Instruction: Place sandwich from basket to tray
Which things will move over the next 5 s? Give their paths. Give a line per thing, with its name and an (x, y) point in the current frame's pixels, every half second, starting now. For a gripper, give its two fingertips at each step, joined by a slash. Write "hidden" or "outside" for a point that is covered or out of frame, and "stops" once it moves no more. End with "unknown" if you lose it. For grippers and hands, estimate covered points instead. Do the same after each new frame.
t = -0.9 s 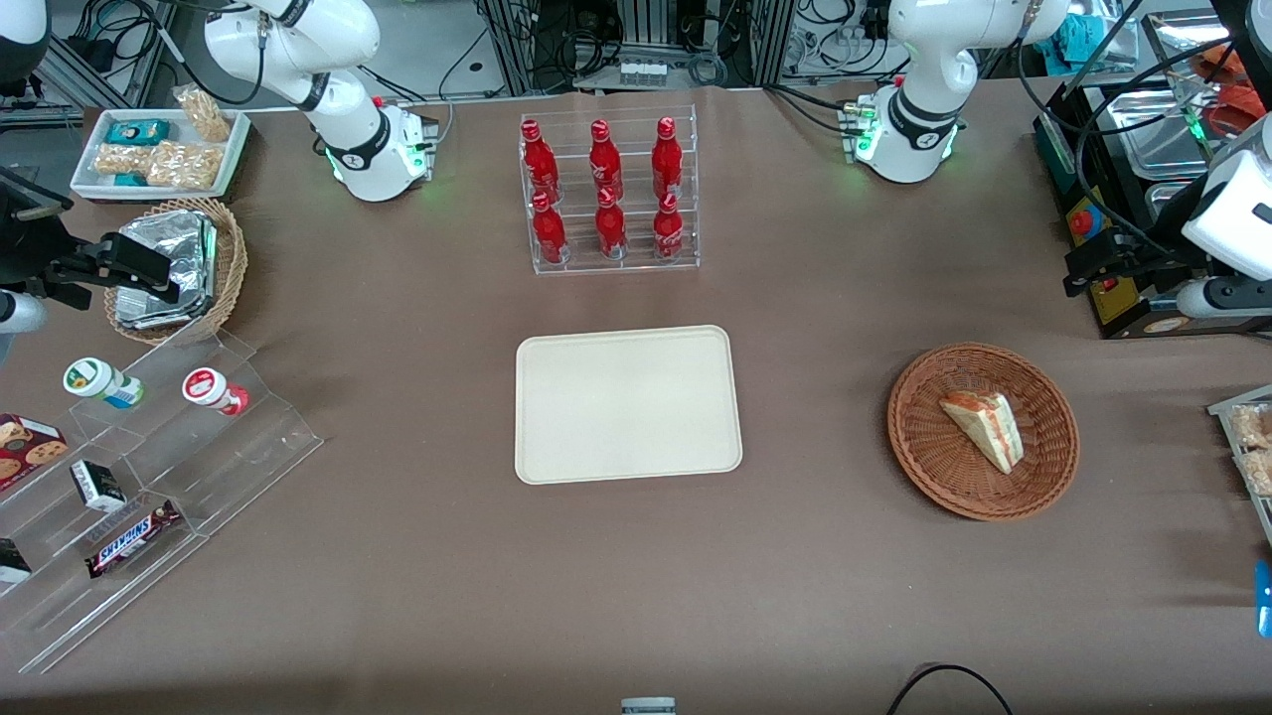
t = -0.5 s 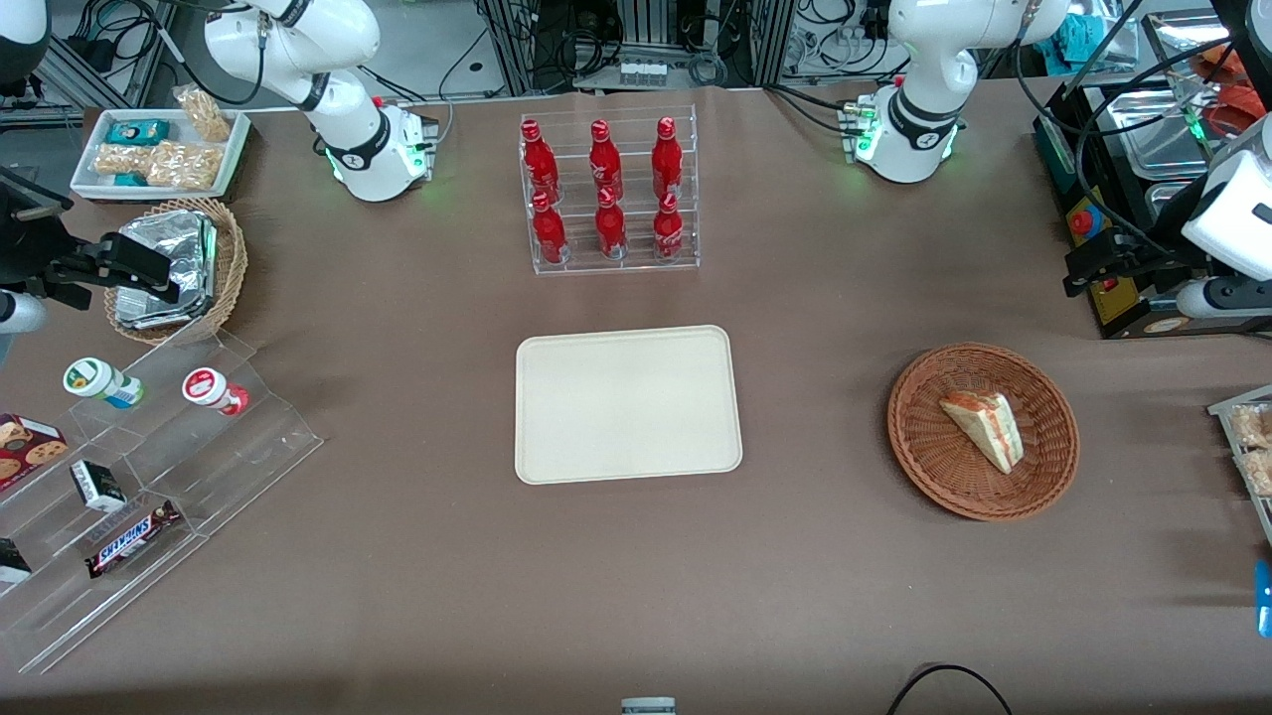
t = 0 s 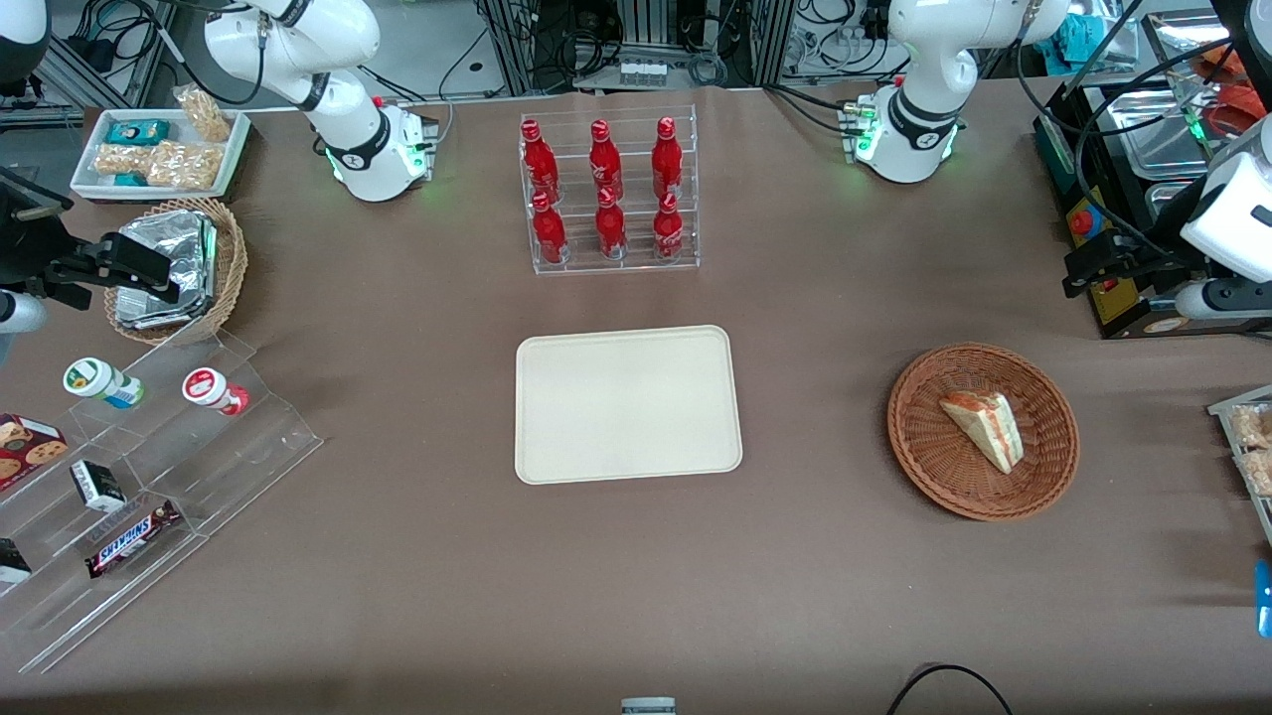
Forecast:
wedge sandwich: (986, 427) (986, 427) (986, 427) (986, 427) (986, 427) (986, 427) (967, 426) (881, 421) (740, 417) (662, 408) (631, 401)
gripper: (1069, 291)/(1151, 287) (1068, 291)/(1150, 288) (1042, 323)/(1117, 318) (997, 384)/(1060, 379) (985, 414)/(1031, 390) (972, 427)/(998, 398) (967, 416)/(974, 409) (886, 396)/(896, 394) (731, 395)/(740, 392) (642, 386)/(650, 384) (621, 379)/(629, 377)

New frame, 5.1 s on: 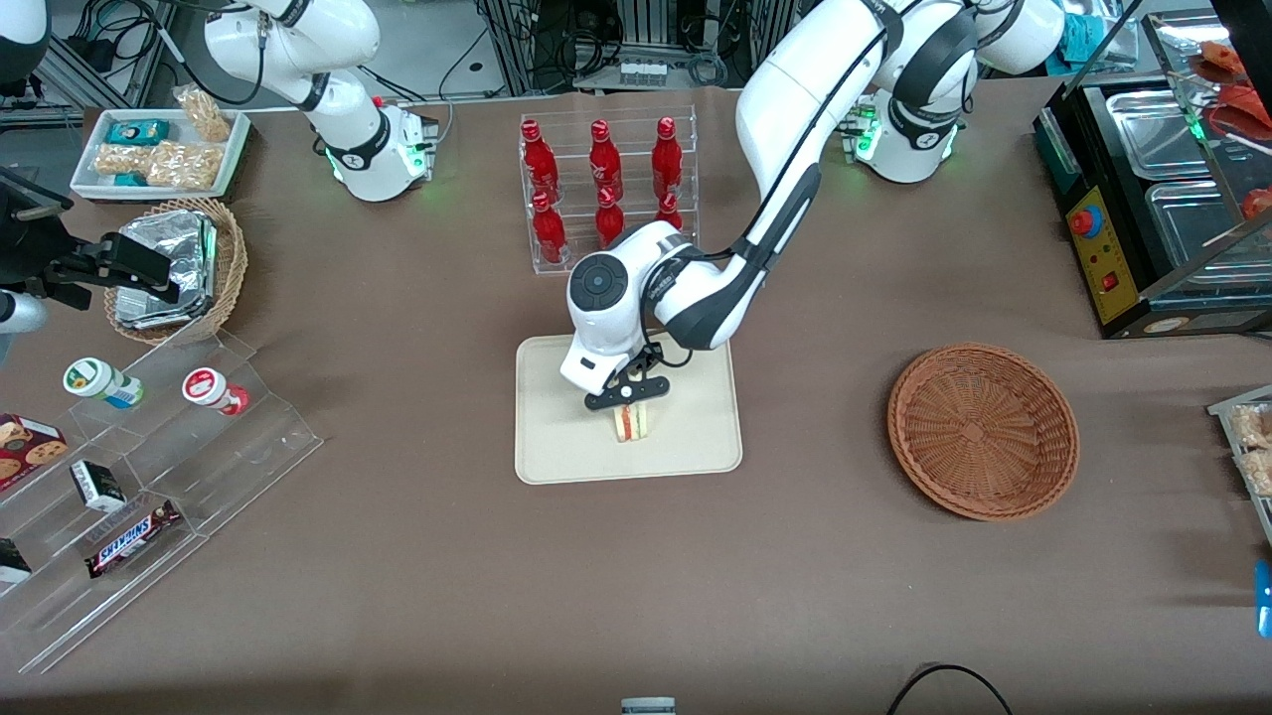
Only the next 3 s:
gripper: (617, 380)/(631, 377) (597, 370)/(650, 357) (689, 368)/(745, 344) (797, 366)/(860, 349) (902, 323)/(973, 317) (968, 292)/(1045, 297) (1043, 289)/(1126, 290)

